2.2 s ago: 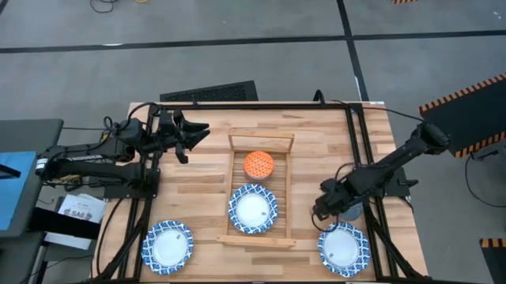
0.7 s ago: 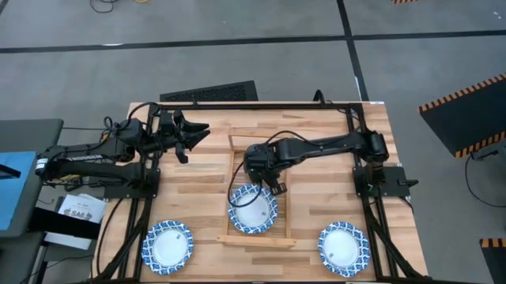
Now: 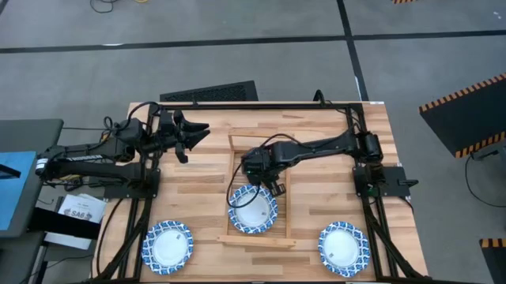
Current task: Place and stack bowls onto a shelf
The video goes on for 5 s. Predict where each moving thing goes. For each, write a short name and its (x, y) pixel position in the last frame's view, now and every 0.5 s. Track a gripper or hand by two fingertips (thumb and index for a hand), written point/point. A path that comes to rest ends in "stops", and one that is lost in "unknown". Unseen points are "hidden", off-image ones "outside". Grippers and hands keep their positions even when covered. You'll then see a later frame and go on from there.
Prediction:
robot's left gripper: (208, 124)/(209, 130) (208, 124)/(209, 129) (208, 124)/(209, 129) (209, 125)/(209, 130) (209, 125)/(209, 130) (209, 127)/(210, 133) (201, 175)/(199, 180) (176, 218)/(174, 224) (177, 221)/(175, 228) stops
robot's right gripper: (264, 177)/(264, 175) (267, 177)/(266, 174) (267, 178)/(263, 168) (285, 176)/(283, 163) (290, 172)/(294, 162) (283, 156)/(288, 146) stops

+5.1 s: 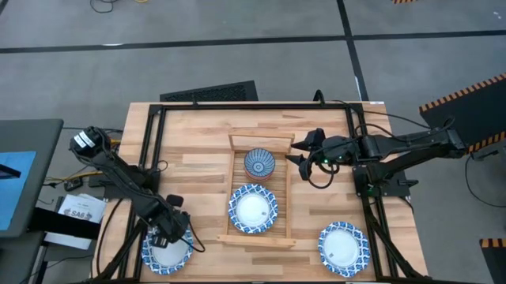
blue-rimmed white plate: (168, 247) (168, 237) (217, 176) (235, 193) (253, 210) stops
robot's left gripper: (176, 223)/(174, 230) (170, 218)/(170, 218) (204, 162)/(204, 162) (232, 187)/(232, 187) (242, 197)/(242, 197) (244, 189)/(247, 194) (235, 169)/(237, 176) (226, 158)/(227, 165) stops
robot's right gripper: (286, 156)/(291, 146) (286, 156)/(291, 146) (286, 156)/(291, 146) (286, 157)/(292, 147) (288, 158)/(293, 147) (288, 158)/(293, 147) (288, 158)/(293, 147) (288, 159)/(292, 149) (302, 184)/(306, 176) (341, 225)/(345, 214) (343, 231)/(346, 220)

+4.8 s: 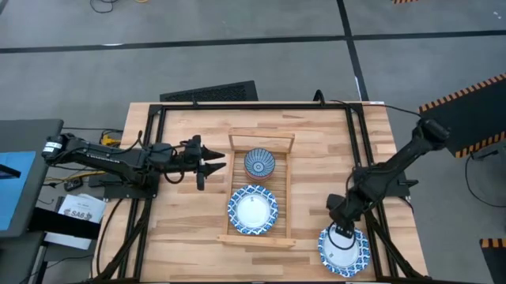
blue-rimmed white plate: (344, 248) (343, 249) (333, 233) (299, 198) (264, 198) (251, 208) stops
robot's left gripper: (225, 156)/(227, 163) (225, 155)/(226, 162) (224, 147)/(226, 155) (222, 141)/(225, 147) (221, 145)/(223, 153) (219, 142)/(221, 151) (219, 143)/(221, 151) (220, 143)/(221, 151) (220, 145)/(221, 152) (214, 149)/(214, 156) (194, 157)/(194, 157)
robot's right gripper: (342, 229)/(346, 218) (343, 232)/(346, 221) (345, 229)/(345, 229) (317, 177)/(317, 177) (276, 194)/(276, 194) (269, 207)/(270, 207) (266, 208)/(270, 207) (287, 200)/(295, 194) (300, 188)/(307, 183) (285, 160)/(287, 154) (286, 157)/(286, 156)

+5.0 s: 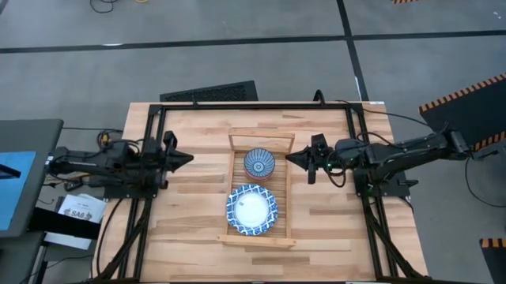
human hand: outside outside outside outside outside outside outside (389, 8)/(397, 16) (482, 44)/(493, 52) outside outside
robot's left gripper: (194, 157)/(194, 157) (190, 162)/(190, 162) (196, 169)/(196, 169) (199, 172)/(199, 172) stops
robot's right gripper: (286, 157)/(286, 156) (286, 157)/(286, 157) (289, 168)/(289, 168) (306, 171)/(306, 171) (313, 170)/(313, 170) stops

